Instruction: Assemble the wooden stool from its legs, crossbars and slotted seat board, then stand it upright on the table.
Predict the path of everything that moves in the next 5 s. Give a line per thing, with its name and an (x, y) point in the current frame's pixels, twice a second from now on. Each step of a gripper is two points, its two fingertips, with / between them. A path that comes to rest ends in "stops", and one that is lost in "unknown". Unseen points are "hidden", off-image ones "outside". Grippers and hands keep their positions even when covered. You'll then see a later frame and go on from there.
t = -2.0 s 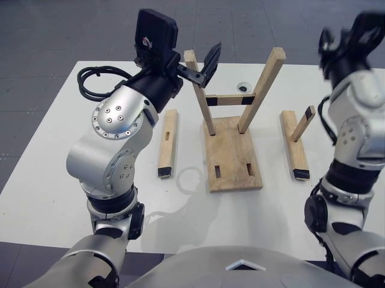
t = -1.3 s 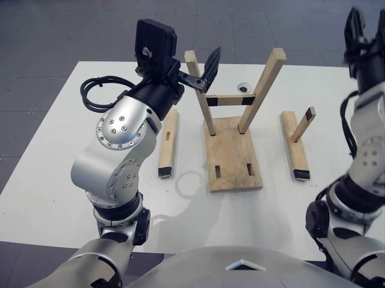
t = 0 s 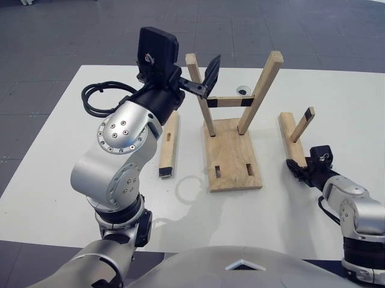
wooden leg with crossbar: (297, 142) (351, 43) (298, 28) (245, 13) (232, 21) (218, 28) (211, 38) (204, 52) (191, 78) (200, 129) (202, 141)
left gripper: (169, 39)/(220, 54) (179, 61)/(214, 90) (190, 30)/(222, 48) (202, 0)/(230, 6) (215, 2)/(239, 10) (229, 4)/(248, 13) (223, 23)/(240, 31) (211, 49)/(228, 57) (201, 82)/(214, 100) (212, 131)/(217, 149) (215, 142)/(217, 160)
right gripper: (287, 160)/(307, 157) (334, 73)/(353, 73) (290, 63)/(306, 56) (245, 53)/(260, 40) (236, 70)/(249, 54) (226, 87)/(239, 69) (229, 83)/(233, 68) (237, 86)/(235, 74) (253, 140)/(256, 116) (266, 175)/(271, 149) (265, 174)/(271, 148)

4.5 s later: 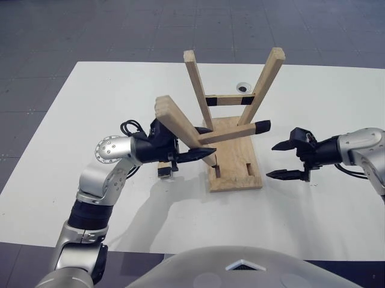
wooden stool seat with two legs: (235, 124) (237, 129) (239, 134) (240, 139) (237, 142) (230, 133) (223, 122) (225, 122) (225, 123) (223, 128) (222, 128)
wooden leg with crossbar: (200, 129) (202, 141) (203, 153) (204, 166) (207, 175) (209, 169) (208, 153) (209, 150) (211, 155) (214, 164) (210, 163)
left gripper: (212, 131)/(217, 149) (215, 142)/(217, 160) (217, 153)/(218, 171) (218, 164)/(219, 182) (219, 171)/(219, 190) (218, 163)/(221, 182) (215, 149)/(218, 166) (217, 148)/(218, 165) (214, 153)/(217, 170) (202, 152)/(210, 173) (191, 95)/(211, 118)
right gripper: (266, 175)/(271, 149) (265, 174)/(271, 148) (265, 173)/(271, 148) (263, 172)/(270, 147) (258, 170)/(268, 145) (255, 173)/(265, 148) (253, 173)/(263, 148) (253, 173)/(263, 148) (252, 171)/(263, 147) (250, 172)/(261, 148) (246, 181)/(256, 157)

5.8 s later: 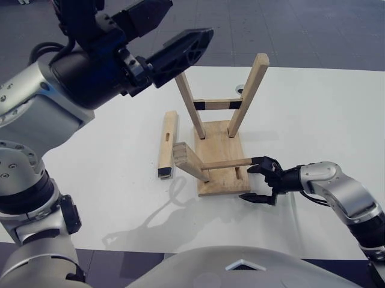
wooden stool seat with two legs: (220, 128) (216, 125) (211, 113) (211, 113) (211, 112) (208, 110) (207, 109) stops
wooden leg with crossbar: (205, 162) (195, 155) (194, 139) (194, 139) (194, 138) (192, 135) (192, 134) stops
wooden leg with slot: (168, 143) (168, 143) (168, 143) (168, 143) (168, 143) (168, 143) (168, 143) (168, 143) (168, 143) (163, 142) (139, 108)
left gripper: (172, 2)/(213, 31) (192, 1)/(242, 5) (171, 0)/(221, 0) (178, 50)/(216, 46) (165, 0)/(214, 0) (159, 0)/(207, 0) (155, 47)/(197, 48) (152, 125)/(183, 127) (152, 155)/(175, 156) (152, 153)/(168, 154) (132, 119)/(149, 120)
right gripper: (239, 196)/(247, 170) (230, 190)/(241, 166) (229, 174)/(243, 155) (229, 174)/(243, 155) (228, 173)/(243, 154) (229, 172)/(244, 153) (231, 170)/(246, 152) (232, 167)/(249, 150) (232, 166)/(250, 149) (279, 95)/(308, 89) (293, 15)/(314, 25)

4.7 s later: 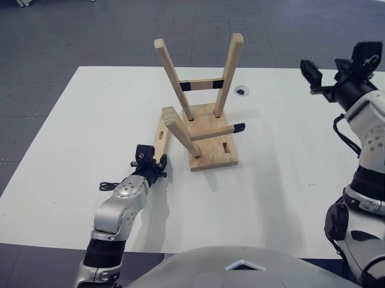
wooden leg with crossbar: (194, 131) (194, 131) (194, 131) (194, 131) (194, 131) (194, 131) (194, 131) (194, 131) (194, 131) (197, 130) (206, 132)
wooden leg with slot: (161, 141) (162, 56) (195, 4) (211, 6) (225, 7) (243, 13) (299, 35) (297, 38) (295, 41) (292, 40) (291, 39)
left gripper: (151, 153)/(165, 154) (156, 59)/(176, 63) (188, 1)/(210, 10) (200, 2)/(223, 17) (200, 3)/(227, 18) (156, 3)/(194, 12) (149, 25)/(179, 70) (174, 78)/(189, 114) (194, 118)/(198, 147) (196, 114)/(202, 142) (199, 123)/(207, 148)
right gripper: (302, 60)/(336, 59) (279, 7)/(280, 13) (258, 0)/(242, 0) (247, 0)/(236, 0) (238, 0)/(232, 0) (246, 9)/(244, 8) (277, 48)/(286, 41) (273, 54)/(282, 47) (269, 58)/(279, 51) (268, 55)/(278, 48) (268, 52)/(278, 45)

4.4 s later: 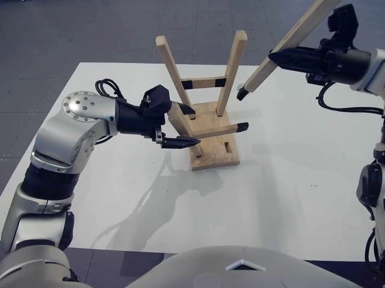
wooden stool seat with two legs: (206, 107) (207, 107) (208, 107) (208, 106) (211, 113) (213, 119) (212, 124) (211, 120) (210, 121) (211, 122) (215, 125)
wooden leg with crossbar: (195, 130) (204, 131) (214, 133) (223, 134) (215, 136) (205, 141) (191, 152) (189, 153) (189, 153) (189, 154) (191, 159)
wooden leg with slot: (292, 41) (291, 39) (290, 37) (288, 35) (301, 38) (309, 50) (298, 97) (272, 130) (274, 130) (273, 139) (276, 143)
left gripper: (196, 112)/(201, 141) (199, 121)/(206, 147) (202, 130)/(211, 153) (205, 139)/(217, 158) (206, 148)/(215, 164) (204, 157)/(210, 171) (193, 162)/(197, 176) (193, 158)/(197, 172) (192, 159)/(197, 173) (193, 160)/(197, 174) (196, 161)/(199, 177)
right gripper: (268, 56)/(278, 49) (268, 53)/(278, 46) (267, 50)/(278, 43) (267, 47)/(277, 41) (278, 50)/(288, 43) (284, 65)/(292, 59) (270, 124)/(272, 116) (248, 156)/(250, 142) (247, 153)/(248, 137) (246, 160)/(248, 143) (244, 164)/(247, 146)

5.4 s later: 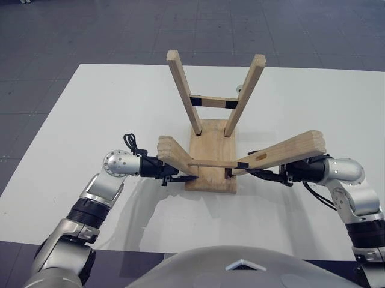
wooden stool seat with two legs: (215, 126) (210, 124) (208, 122) (206, 121) (206, 120) (206, 120) (206, 120) (206, 121) (206, 120) (209, 117) (211, 116)
wooden leg with crossbar: (190, 158) (188, 155) (188, 154) (187, 153) (187, 151) (186, 150) (184, 150) (182, 149) (181, 148) (182, 142) (182, 139)
wooden leg with slot: (277, 154) (270, 152) (269, 146) (267, 143) (265, 143) (264, 143) (262, 144) (260, 141) (258, 139) stops
left gripper: (195, 161)/(199, 177) (192, 160)/(196, 175) (192, 158)/(196, 173) (192, 158)/(196, 172) (191, 157)/(196, 171) (191, 157)/(195, 171) (190, 157)/(195, 171) (191, 158)/(196, 172) (190, 156)/(196, 171) (186, 149)/(195, 170) (183, 145)/(194, 169)
right gripper: (245, 170)/(248, 152) (239, 169)/(241, 152) (239, 165)/(241, 148) (239, 162)/(241, 145) (237, 162)/(239, 145) (236, 162)/(238, 145) (235, 163)/(237, 146) (235, 162)/(237, 146) stops

